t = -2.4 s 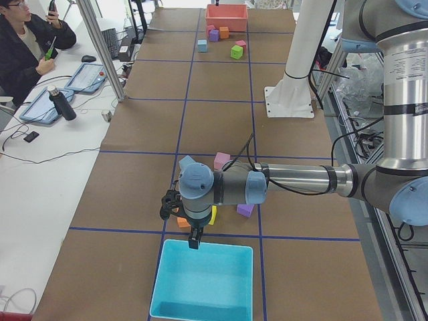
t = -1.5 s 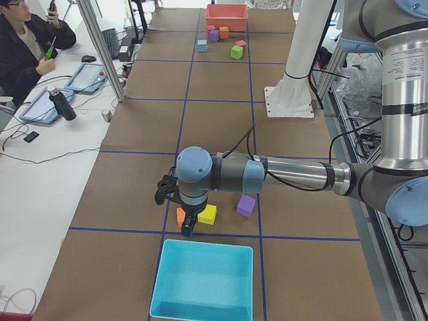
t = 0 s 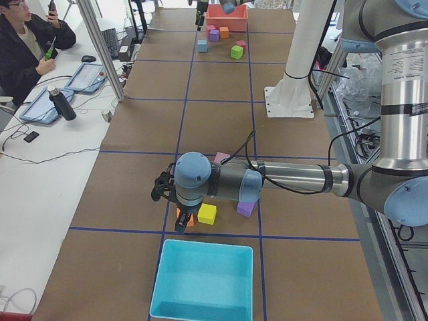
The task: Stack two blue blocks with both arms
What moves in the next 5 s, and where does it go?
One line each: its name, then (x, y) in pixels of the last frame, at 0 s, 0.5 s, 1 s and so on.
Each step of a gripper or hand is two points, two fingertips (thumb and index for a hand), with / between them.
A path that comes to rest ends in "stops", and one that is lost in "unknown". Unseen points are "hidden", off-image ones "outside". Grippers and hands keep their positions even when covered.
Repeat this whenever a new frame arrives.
light blue block: (202, 46) (202, 46) (200, 47) (196, 48) (192, 49) (197, 63) (205, 83) (210, 97) stops
right gripper: (199, 31)/(199, 27) (201, 41)/(202, 37) (200, 47)/(201, 43) (197, 50)/(198, 45) (195, 53)/(195, 48) (199, 68)/(200, 62) (207, 88)/(208, 81) (212, 103)/(213, 95) stops

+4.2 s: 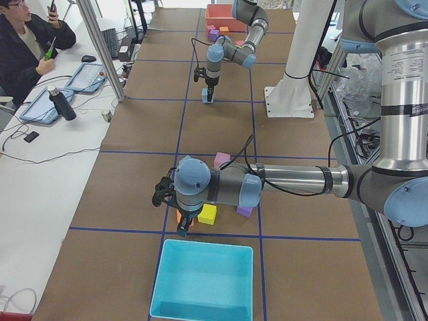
left gripper: (181, 235)/(186, 227) (181, 235)/(186, 227) (179, 234)/(184, 226) (164, 225)/(170, 217) (153, 208)/(160, 201) (149, 189)/(157, 183) (154, 171)/(162, 168) (160, 163)/(168, 161) (164, 165)/(173, 163) (169, 166)/(178, 164) (173, 165)/(182, 163)
right gripper: (209, 101)/(210, 94) (209, 101)/(210, 94) (207, 98)/(208, 90) (191, 68)/(192, 63) (186, 43)/(187, 39) (191, 22)/(191, 19) (206, 9)/(206, 7) (218, 7)/(218, 4) stops

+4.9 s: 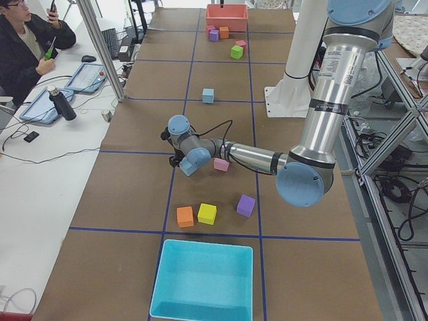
light blue block: (188, 166) (186, 162) (185, 157) (184, 145) (183, 114) (194, 99) (206, 86) stops
left gripper: (173, 167)/(181, 165) (173, 163)/(182, 161) (174, 160)/(183, 157) (175, 148)/(183, 144) (178, 118)/(182, 111) (192, 104)/(194, 97) (206, 90)/(206, 83) (208, 89)/(208, 82) (207, 91)/(207, 83) (206, 92)/(207, 84) (203, 89)/(205, 82)

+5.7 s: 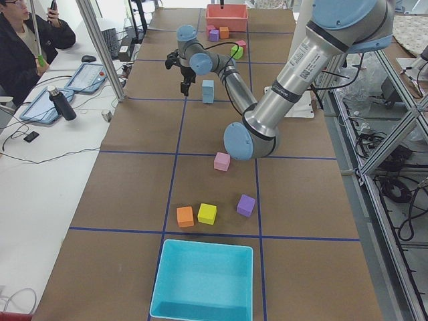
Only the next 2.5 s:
left gripper: (185, 96)/(185, 90) (164, 142)/(168, 140) (161, 200)/(168, 199) (181, 257)/(187, 251) (188, 264)/(193, 256) (194, 270)/(199, 260)
hand on the right: (47, 10)/(51, 10) (47, 10)/(50, 10) (50, 10)/(53, 11) (55, 10)/(59, 13) stops

